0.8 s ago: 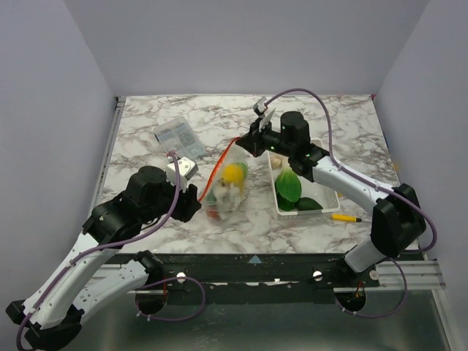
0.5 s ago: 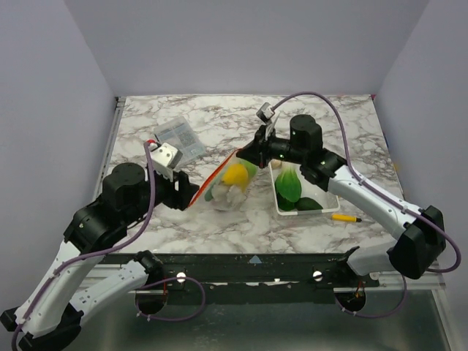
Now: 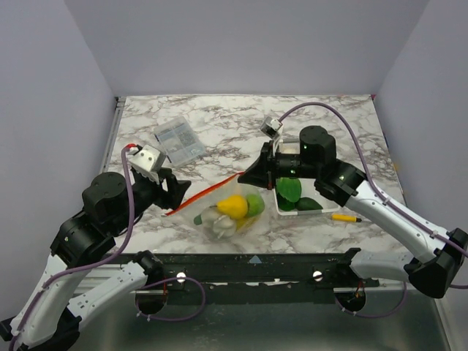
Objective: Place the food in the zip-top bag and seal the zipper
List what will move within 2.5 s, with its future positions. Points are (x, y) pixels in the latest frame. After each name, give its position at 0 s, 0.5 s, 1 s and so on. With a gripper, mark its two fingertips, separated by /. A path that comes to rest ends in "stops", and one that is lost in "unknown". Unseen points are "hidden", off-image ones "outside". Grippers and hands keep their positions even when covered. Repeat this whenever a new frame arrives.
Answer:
clear zip-top bag of food with red zipper: (223, 209) (232, 205) (225, 204) (219, 202) stops
robot's left gripper: (172, 170)/(190, 180) (168, 169)/(190, 181) (162, 171)/(186, 184) (148, 168)/(178, 182) (132, 166)/(164, 179) (117, 165)/(149, 175)
robot's right gripper: (238, 179)/(238, 179) (231, 174)/(231, 174) (221, 174)/(222, 173) (226, 167)/(242, 164) (268, 154)/(292, 145) (328, 144)/(353, 142)

